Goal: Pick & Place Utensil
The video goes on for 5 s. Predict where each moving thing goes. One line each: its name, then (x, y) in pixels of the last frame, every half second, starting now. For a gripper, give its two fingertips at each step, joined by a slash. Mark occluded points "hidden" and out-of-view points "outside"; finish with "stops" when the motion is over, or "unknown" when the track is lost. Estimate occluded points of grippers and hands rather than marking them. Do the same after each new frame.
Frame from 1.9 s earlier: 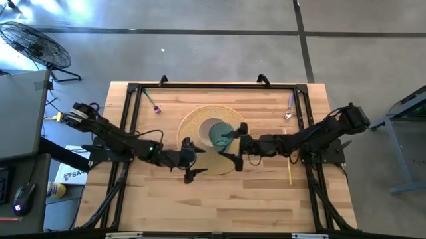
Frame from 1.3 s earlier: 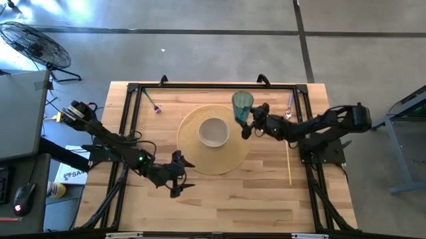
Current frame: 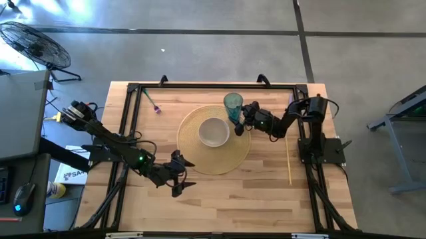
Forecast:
robot's right gripper: (229, 117)/(236, 107) (229, 117)/(237, 107) (229, 121)/(237, 109) (230, 125)/(237, 113) (231, 122)/(240, 111) (232, 119)/(242, 108) (235, 124)/(244, 113) (247, 135)/(256, 123) (268, 140)/(280, 135) (273, 139)/(283, 135) (281, 137)/(291, 134)

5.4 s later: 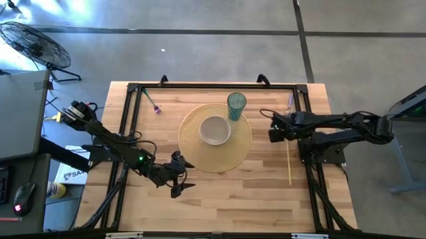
yellow straw: (288, 157) (288, 158) (284, 156) (271, 143) (255, 120) (243, 93) (242, 95) (241, 97) (238, 95) (236, 93) (236, 93)
robot's right gripper: (281, 138)/(288, 137) (282, 139)/(283, 139) (277, 136)/(277, 136) (261, 123)/(261, 123) (244, 100)/(244, 99) (250, 73)/(250, 73) (247, 78)/(247, 78) (243, 87)/(243, 86) (240, 92)/(245, 88) (255, 88)/(261, 84) (273, 101)/(278, 99)

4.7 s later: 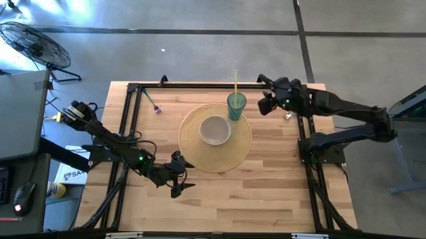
purple-handled spoon: (290, 107) (290, 107) hidden hidden (290, 107) (284, 109) hidden (280, 143) stops
robot's right gripper: (263, 92)/(269, 89) (275, 106)/(280, 105) (281, 111)/(285, 111) (285, 112)/(287, 112) (286, 116)/(286, 116) (281, 122)/(281, 122) (280, 141)/(280, 141) (279, 145)/(279, 145) (278, 138)/(279, 137) (279, 134)/(282, 134) (277, 133)/(281, 132)

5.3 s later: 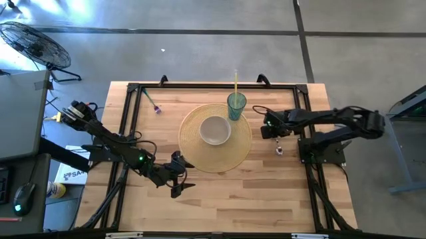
purple-handled spoon: (278, 142) (277, 142) (276, 142) (276, 144) (265, 149) (237, 147) (214, 132) (210, 127) stops
robot's right gripper: (274, 134)/(277, 133) (275, 133)/(278, 133) (275, 133)/(278, 133) (274, 135)/(276, 134) (259, 140)/(261, 139) (232, 140)/(233, 138) (208, 123)/(209, 121) (204, 120)/(205, 119) (205, 123)/(206, 121) (204, 127)/(205, 125) (203, 128)/(205, 125)

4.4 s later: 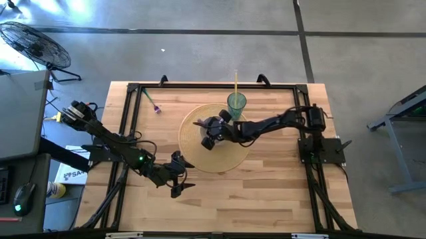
robot's left gripper: (195, 167)/(195, 185) (195, 167)/(195, 185) (195, 167)/(195, 185) (195, 167)/(195, 185) (198, 166)/(199, 183) (202, 151)/(207, 166) (196, 116)/(204, 128) (169, 97)/(183, 102) (155, 100)/(170, 102) (152, 104)/(166, 107) (154, 107)/(163, 112)
robot's right gripper: (204, 126)/(205, 125) (203, 128)/(205, 125) (203, 128)/(205, 125) (206, 144)/(207, 140) (214, 183)/(215, 178) (218, 190)/(219, 186) (222, 197)/(223, 193) stops

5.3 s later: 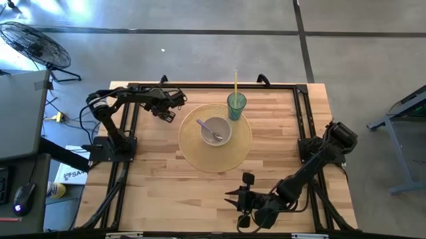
iridescent fork: hidden (152, 102) (152, 102) (152, 102) (152, 105) (155, 111) (172, 123) (194, 145) (204, 152) (205, 150) (204, 148)
robot's left gripper: (150, 108)/(158, 113) (156, 108)/(162, 114) (153, 109)/(159, 115) (155, 110)/(157, 112) (156, 111)/(156, 111) (155, 119)/(155, 119) (169, 135)/(169, 135) (184, 164)/(184, 164) (191, 170)/(191, 170) (191, 165)/(191, 165) (190, 163)/(190, 163)
robot's right gripper: (225, 199)/(226, 194) (225, 199)/(226, 194) (225, 199)/(226, 194) (225, 199)/(226, 194) (225, 199)/(226, 194) (225, 199)/(226, 194) (225, 198)/(226, 193) (217, 173)/(219, 169) (207, 156)/(213, 152) (204, 151)/(209, 149) (202, 143)/(204, 142)

